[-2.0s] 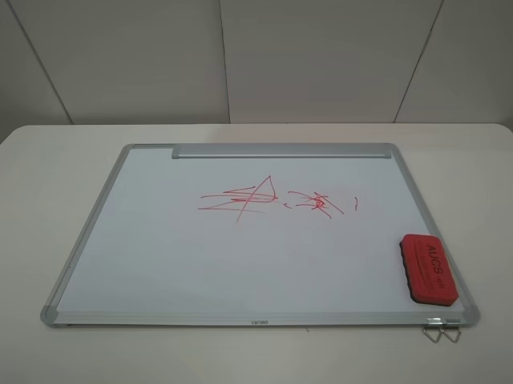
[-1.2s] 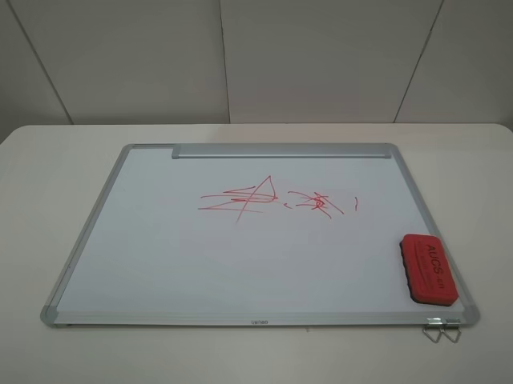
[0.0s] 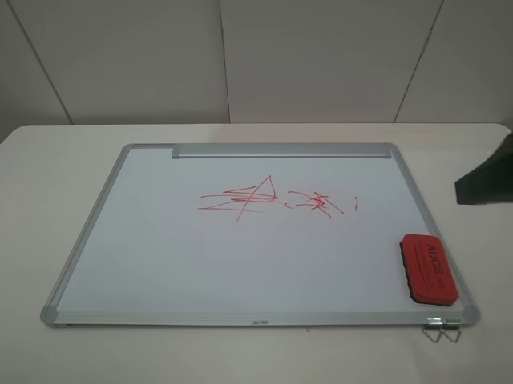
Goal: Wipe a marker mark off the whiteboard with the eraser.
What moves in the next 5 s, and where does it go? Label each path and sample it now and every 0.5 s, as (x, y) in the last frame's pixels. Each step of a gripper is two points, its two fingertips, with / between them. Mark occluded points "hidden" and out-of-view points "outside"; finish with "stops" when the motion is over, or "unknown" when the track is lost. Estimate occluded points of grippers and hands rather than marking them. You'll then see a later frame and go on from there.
red whiteboard eraser: (429, 270) (429, 270) (429, 270) (429, 270) (429, 270) (429, 270) (429, 270) (429, 270) (426, 270) (421, 267) (413, 238)
black robot gripper: (459, 202)/(511, 214) (385, 209)/(460, 220) (375, 221)/(449, 230) (372, 227)/(445, 236) (368, 229)/(439, 239) (373, 234)/(443, 243) (383, 245)/(454, 252) (389, 258)/(457, 267) (391, 265)/(449, 271) (398, 263)/(444, 267) (390, 236)/(435, 234)

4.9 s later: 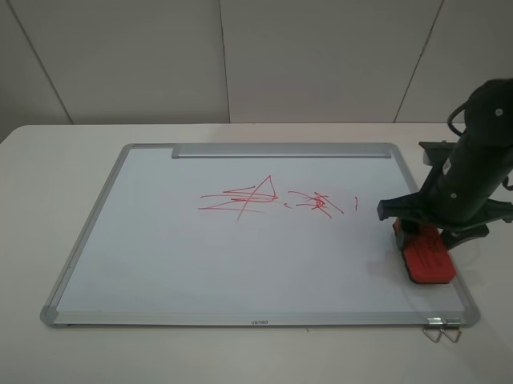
red whiteboard eraser: (424, 250) (352, 174) (270, 189) (212, 200) (218, 202) (225, 203) (252, 187) (251, 187) (221, 205) (208, 215) (232, 198)
black robot gripper: (401, 248)/(447, 248) (333, 178)/(372, 164) (251, 195)/(286, 178) (194, 207)/(225, 189) (201, 209)/(231, 191) (208, 211)/(238, 192) (235, 195)/(265, 179) (235, 195)/(264, 179) (204, 214)/(235, 195) (190, 225)/(221, 204) (216, 207)/(245, 188)

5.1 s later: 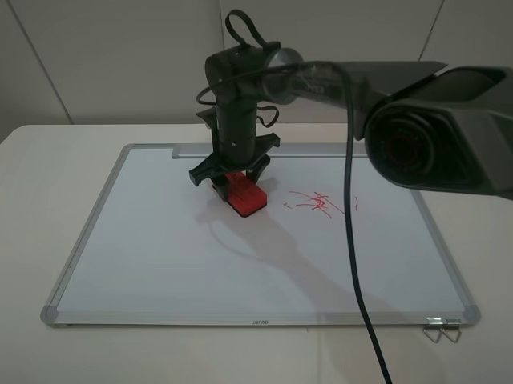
red whiteboard eraser: (240, 193) (265, 181) (276, 190) (276, 206) (243, 228) (235, 232) (251, 209) (247, 193) (298, 174) (381, 201) (429, 227)
black robot gripper: (224, 201)/(253, 183) (249, 188)/(279, 173) (261, 197)/(289, 182) (260, 214)/(290, 197) (225, 237)/(255, 215) (217, 244)/(245, 218) (237, 218)/(264, 196) (231, 201)/(262, 181) (280, 181)/(315, 166) (359, 203)/(402, 197) (406, 226)/(453, 226)

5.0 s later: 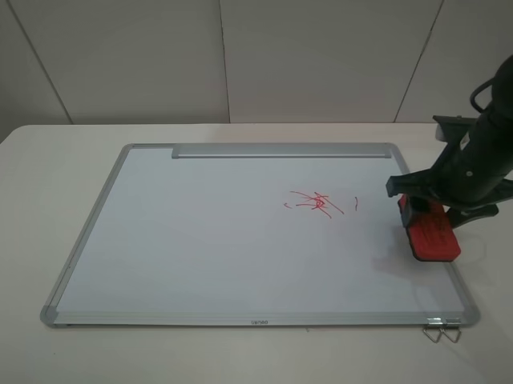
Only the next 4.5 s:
red whiteboard eraser: (429, 227) (419, 238) (418, 254) (418, 260) stops
black robot gripper: (406, 226)/(453, 226) (398, 238)/(443, 236) (393, 248)/(445, 247) (388, 242)/(454, 245) outside outside outside outside outside outside

